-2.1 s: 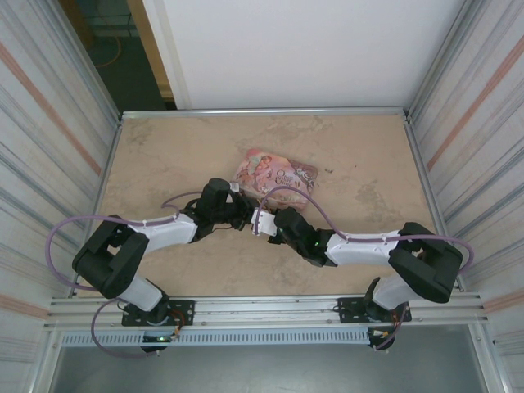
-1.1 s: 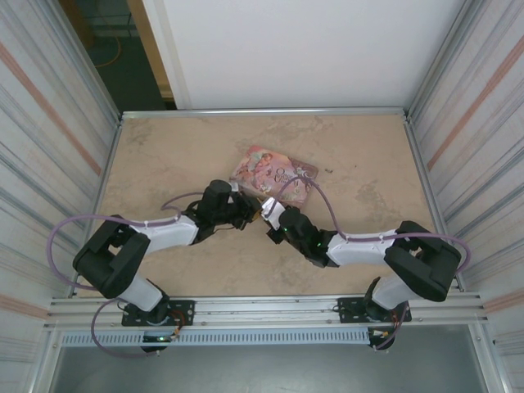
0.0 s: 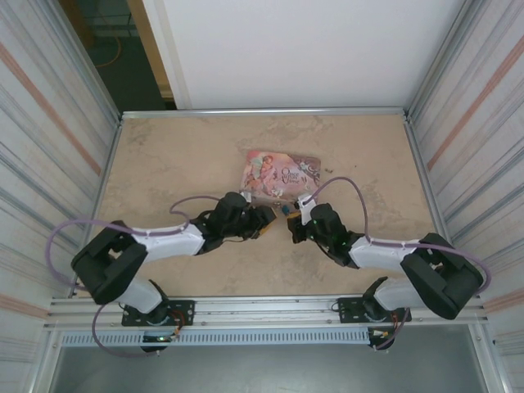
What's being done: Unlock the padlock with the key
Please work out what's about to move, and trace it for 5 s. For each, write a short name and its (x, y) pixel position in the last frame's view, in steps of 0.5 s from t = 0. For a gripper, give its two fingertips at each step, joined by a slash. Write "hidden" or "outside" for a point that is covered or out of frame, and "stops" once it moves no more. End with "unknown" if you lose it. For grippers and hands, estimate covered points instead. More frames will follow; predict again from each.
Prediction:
small blue padlock: (285, 209) (296, 210) (296, 213) (295, 213) (289, 210) stops
small silver key: (289, 215) (300, 215) (299, 219) (298, 219) (287, 215) (279, 212) stops
robot's left gripper: (270, 224)/(277, 217) (249, 199)/(262, 195) (240, 194)/(255, 191) (237, 193)/(252, 190) (229, 191)/(245, 186) (221, 189)/(239, 183) (239, 184)/(255, 178) (249, 187)/(261, 182) (251, 195)/(260, 190) (248, 204)/(258, 200) (243, 199)/(253, 195)
robot's right gripper: (288, 217)/(288, 217) (299, 217)/(299, 217) (297, 222)/(297, 222) (295, 223)/(295, 223) (296, 224)/(300, 225) (296, 218)/(307, 221) (296, 206)/(313, 210) (294, 199)/(312, 203) (293, 196)/(311, 198) (290, 191)/(308, 191) (296, 200)/(313, 199)

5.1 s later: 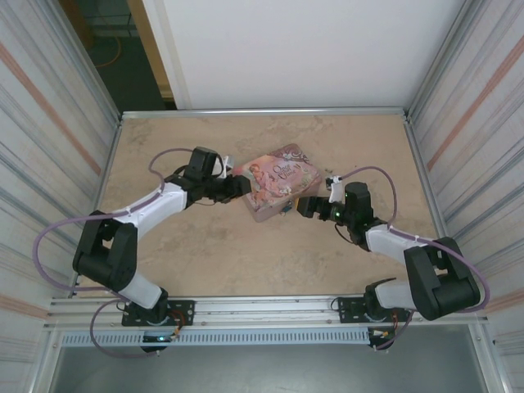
robot's left gripper: (245, 194)/(253, 190) (264, 183)/(268, 182) (266, 192)/(269, 191) (264, 196)/(267, 196) (262, 195)/(265, 194) (260, 195)/(263, 194) stops
robot's right gripper: (297, 201)/(312, 200) (291, 205)/(304, 204) (284, 208)/(296, 205) (281, 206)/(292, 202) (281, 207)/(289, 204) (283, 210)/(287, 208) (286, 210)/(286, 210) (287, 210)/(288, 210) (289, 210)/(290, 210) (291, 205)/(291, 205) (287, 198)/(287, 198)

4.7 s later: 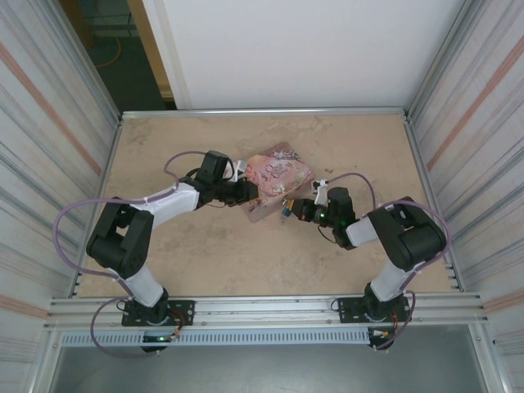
pink illustrated tin box: (273, 181) (266, 179) (262, 178) (259, 179) (257, 179) stops
small blue padlock: (287, 211) (283, 203) (285, 196) (292, 189) (299, 192) (302, 204) (306, 216) (310, 229) (310, 238) (306, 243) (302, 247)
small silver key: (283, 219) (279, 210) (280, 202) (287, 196) (295, 199) (299, 210) (304, 224) (308, 237) (310, 247) (306, 251) (303, 255)
robot's left gripper: (257, 197)/(260, 196) (257, 197)/(260, 196) (256, 197)/(259, 196) (250, 197)/(254, 194) (237, 189)/(245, 185) (213, 183)/(223, 179) (198, 182)/(215, 180) (187, 183)/(208, 180) stops
robot's right gripper: (290, 203)/(290, 203) (286, 195)/(286, 195) (290, 188)/(290, 188) (296, 183)/(297, 183) (304, 185)/(305, 185) (304, 197)/(305, 197) (312, 212)/(312, 212) (313, 221)/(313, 221) (309, 231)/(310, 231) (303, 238)/(303, 238) (299, 239)/(299, 239)

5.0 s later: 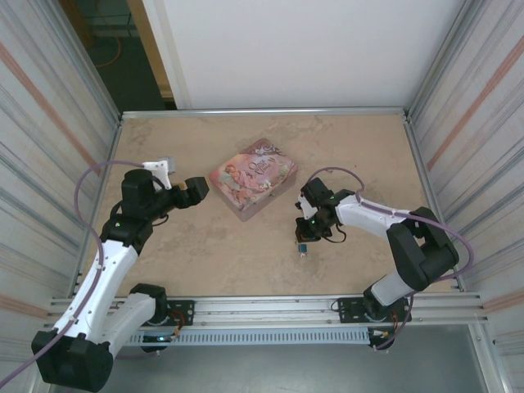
robot's left gripper: (185, 185)/(207, 182) (185, 185)/(207, 182) (185, 185)/(207, 182) (184, 186)/(207, 183) (181, 187)/(204, 184) (159, 192)/(187, 184) (141, 188)/(172, 180) (145, 190)/(176, 186) (148, 188)/(178, 186) (151, 187)/(181, 186) (160, 180)/(189, 182)
robot's right gripper: (299, 239)/(299, 239) (299, 239)/(300, 239) (298, 234)/(304, 233) (297, 218)/(309, 215) (315, 197)/(332, 196) (341, 188)/(367, 193) (357, 189)/(385, 196) (356, 191)/(383, 196) (350, 186)/(376, 189) (349, 178)/(376, 181) (350, 179)/(376, 181)

